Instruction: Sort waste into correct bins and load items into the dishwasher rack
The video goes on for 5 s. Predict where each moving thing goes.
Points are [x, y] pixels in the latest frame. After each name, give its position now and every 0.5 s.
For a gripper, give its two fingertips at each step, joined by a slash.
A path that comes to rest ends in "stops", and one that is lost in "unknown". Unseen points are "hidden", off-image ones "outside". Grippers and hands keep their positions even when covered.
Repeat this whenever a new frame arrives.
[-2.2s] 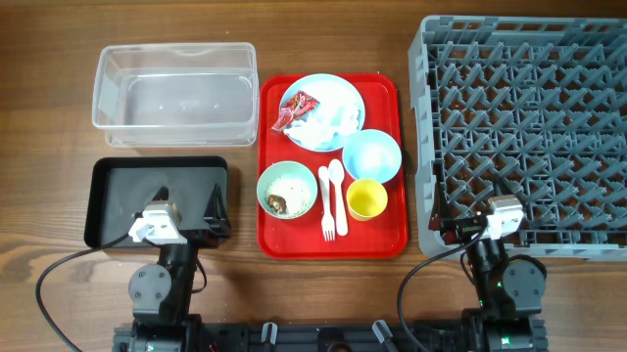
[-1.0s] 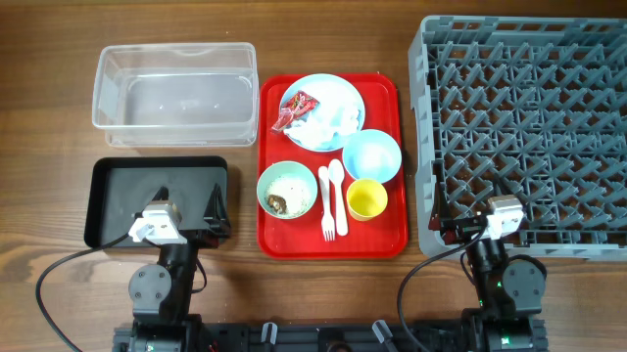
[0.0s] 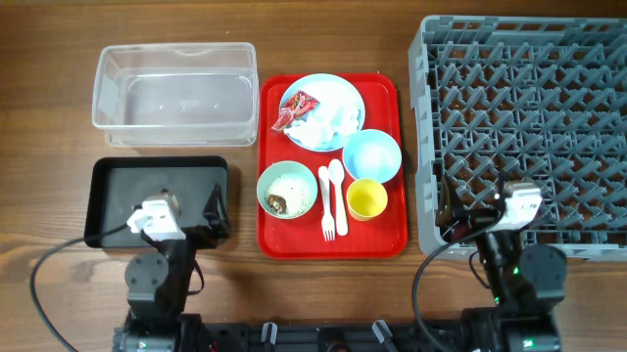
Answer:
large crumpled white napkin: [310, 131] [310, 131] [310, 131] [310, 131] [310, 131] hidden hidden hidden [201, 104] stops
robot's left gripper: [168, 190]/[217, 186] [171, 182]/[221, 173] [191, 146]/[238, 137] [248, 70]/[294, 70] [309, 113]/[351, 123] [319, 129]/[322, 130] [314, 105]/[314, 105] [212, 62]/[213, 62] [237, 71]/[271, 72] [283, 108]/[313, 117] [280, 126]/[302, 133]
robot's right gripper: [445, 176]/[498, 172] [443, 163]/[496, 163] [445, 157]/[499, 158] [445, 158]/[499, 160] stops

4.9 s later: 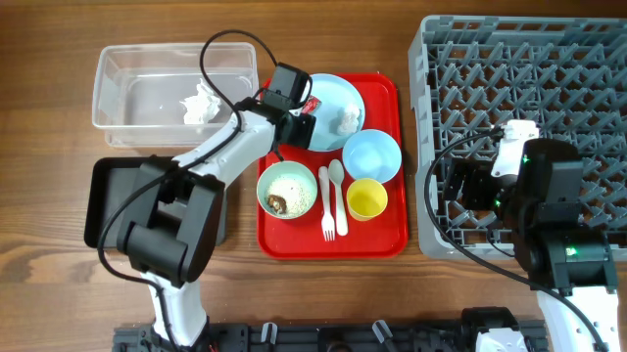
red wrapper: [296, 110] [296, 108] [295, 106] hidden hidden hidden [164, 101] stops
small crumpled white tissue: [349, 120] [350, 120] [352, 126] [352, 126] [352, 126] [352, 126] [352, 126] hidden hidden [327, 106] hidden
robot's left gripper: [280, 123]/[306, 131] [285, 130]/[293, 133] [286, 129]/[290, 131] [285, 122]/[285, 122] [231, 83]/[231, 83] [195, 101]/[217, 88] [278, 82]/[310, 80] [334, 105]/[361, 110] [345, 124]/[345, 124] [301, 87]/[301, 87] [217, 87]/[228, 85]

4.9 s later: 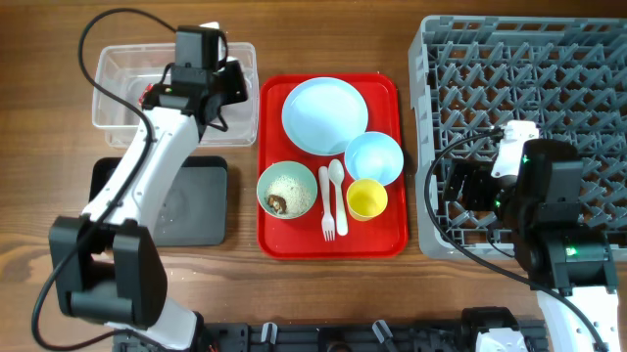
yellow cup: [366, 199] [366, 199] [366, 199] [366, 199] [360, 182] [347, 118] [356, 114] [365, 110] [369, 111] [372, 112] [377, 112]
robot's left gripper: [229, 80]/[229, 80] [211, 85]/[236, 79] [294, 137]/[320, 140] [344, 183]/[362, 189] [348, 191]/[348, 191] [330, 107]/[330, 107] [346, 113]/[346, 113] [352, 119]/[352, 119] [361, 123]/[361, 123] [361, 124]/[361, 124] [329, 131]/[341, 124]
robot's right gripper: [446, 162]/[500, 165] [446, 162]/[500, 165] [446, 162]/[500, 165] [446, 163]/[500, 165] [453, 161]/[509, 166] [406, 155]/[449, 150] [371, 139]/[388, 117] [371, 137]/[376, 107] [372, 134]/[375, 111] [372, 130]/[375, 112] [374, 122]/[385, 114]

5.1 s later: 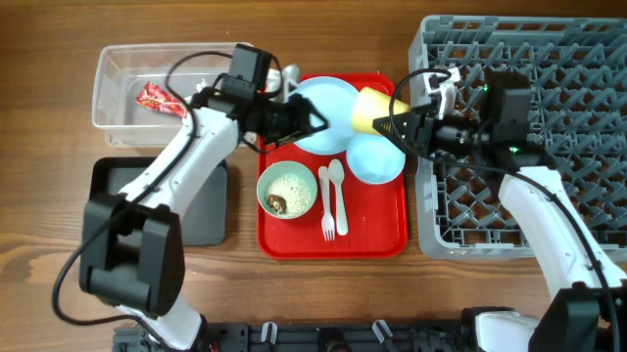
yellow cup: [378, 111] [511, 123] [604, 152] [619, 190] [617, 187] [625, 178] [622, 189] [618, 196] stops
robot's left gripper: [309, 131]/[323, 126] [250, 112]/[267, 106] [247, 111]/[264, 105] [247, 111]/[264, 106] [247, 111]/[264, 105] [246, 111]/[264, 105] [246, 111]/[264, 105] [245, 111]/[266, 105] [231, 133]/[256, 125] [226, 136]/[252, 128] [225, 136]/[252, 128]
robot's right gripper: [378, 124]/[394, 119] [512, 98]/[544, 110] [624, 151]/outside [621, 176]/outside [616, 177]/outside outside [625, 172]/outside [615, 168]/outside [544, 92]/[580, 116] [383, 116]/[423, 107] [373, 148]/[408, 142]

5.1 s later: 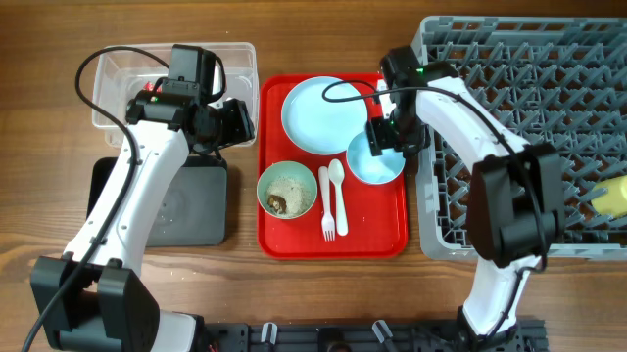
light blue bowl: [375, 156] [421, 122] [504, 58] [554, 20] hidden hidden [619, 83] stops
light blue plate: [324, 115] [319, 115] [311, 114] [307, 113] [307, 113] [307, 113] [307, 113] [307, 113] [307, 113] [307, 113] [315, 116]
robot's left gripper: [225, 136]/[252, 128] [225, 136]/[252, 128] [225, 136]/[252, 127] [225, 135]/[252, 127] [225, 135]/[252, 127] [225, 135]/[252, 127] [225, 134]/[253, 126] [225, 134]/[253, 125] [219, 156]/[249, 147] stops
robot's right gripper: [376, 152]/[403, 148] [394, 145]/[394, 145] [502, 57]/[503, 57] outside outside outside [602, 56]/outside [503, 46]/[545, 43] [358, 90]/[390, 83] [339, 122]/[363, 123] [357, 125]/[367, 127]

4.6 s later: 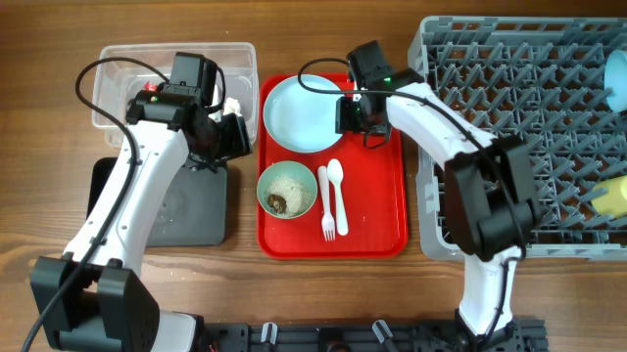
light blue plate: [307, 113] [318, 117] [333, 108] [380, 71] [513, 16] [543, 35] [532, 59] stops
robot's right gripper: [339, 124]/[361, 126] [360, 125]/[368, 127] [366, 127]/[367, 127] [424, 50]/[424, 50] outside [621, 22]/[621, 21] [570, 42]/[571, 42] [493, 61]/[531, 54] [374, 122]/[401, 115] [343, 172]/[371, 169] [332, 188]/[359, 183]

